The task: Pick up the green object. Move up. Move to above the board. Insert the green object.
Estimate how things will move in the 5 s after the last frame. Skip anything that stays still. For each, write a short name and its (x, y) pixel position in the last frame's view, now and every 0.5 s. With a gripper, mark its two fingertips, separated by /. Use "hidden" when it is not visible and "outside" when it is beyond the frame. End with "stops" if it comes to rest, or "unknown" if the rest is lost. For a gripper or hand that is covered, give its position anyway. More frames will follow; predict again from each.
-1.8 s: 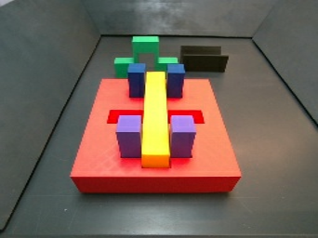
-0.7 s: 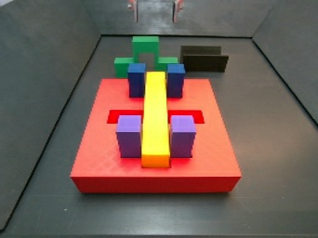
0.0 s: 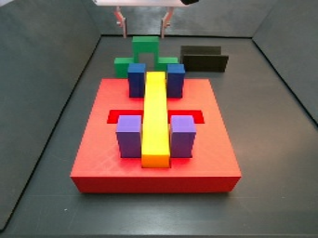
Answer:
green arch-shaped block: (146, 57) (146, 57) (144, 57) (141, 56) (141, 52) (141, 43) (142, 34) (142, 29) hidden hidden hidden
gripper: (161, 37)/(127, 37) (160, 41)/(126, 41) (158, 51)/(125, 50) (149, 52)/(134, 51) (149, 50)/(134, 50) (148, 51)/(134, 51) (150, 36)/(135, 36) outside outside outside outside

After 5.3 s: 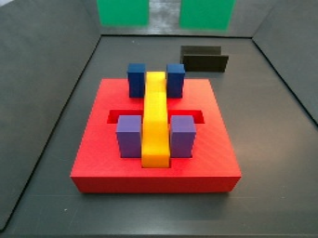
green arch-shaped block: (166, 0) (165, 41) (164, 61) (161, 72) (153, 77) (157, 80) (158, 90) (158, 92) (157, 94) (156, 96) (155, 98)
gripper: outside (180, 30)/(152, 29) (177, 53)/(149, 54) (173, 66)/(147, 66) (165, 71)/(140, 71) (170, 74)/(144, 74) (170, 84)/(146, 84) (170, 86)/(146, 86) (170, 87)/(146, 87) (168, 87)/(144, 88) (165, 94)/(142, 94)

